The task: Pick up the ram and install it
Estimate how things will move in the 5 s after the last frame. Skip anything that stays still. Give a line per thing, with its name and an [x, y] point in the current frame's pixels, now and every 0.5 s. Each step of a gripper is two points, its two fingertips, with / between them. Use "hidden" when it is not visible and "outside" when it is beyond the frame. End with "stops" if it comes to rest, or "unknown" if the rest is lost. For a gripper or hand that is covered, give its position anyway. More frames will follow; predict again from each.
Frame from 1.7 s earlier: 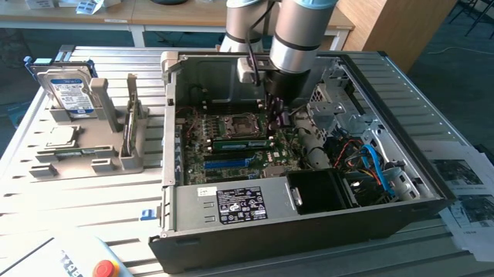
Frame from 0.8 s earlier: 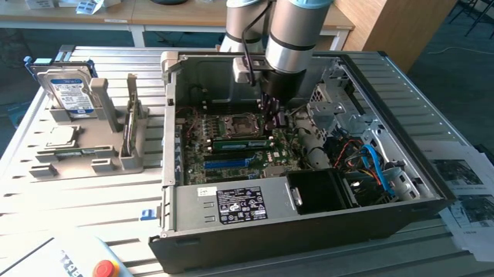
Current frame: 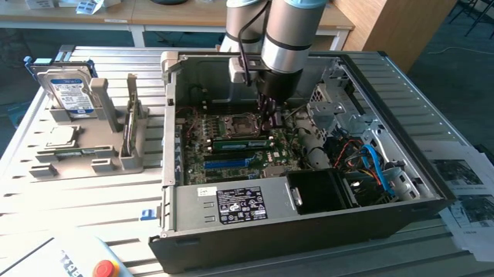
gripper: [263, 134]/[263, 134] [261, 134]/[261, 134] [259, 134]/[259, 134] [257, 134]/[257, 135] [255, 135]/[255, 135] [253, 135]/[253, 135] [250, 135]/[250, 135] [248, 135]/[248, 135] [245, 135]/[245, 135] [243, 135]/[243, 135] [240, 135]/[240, 135]

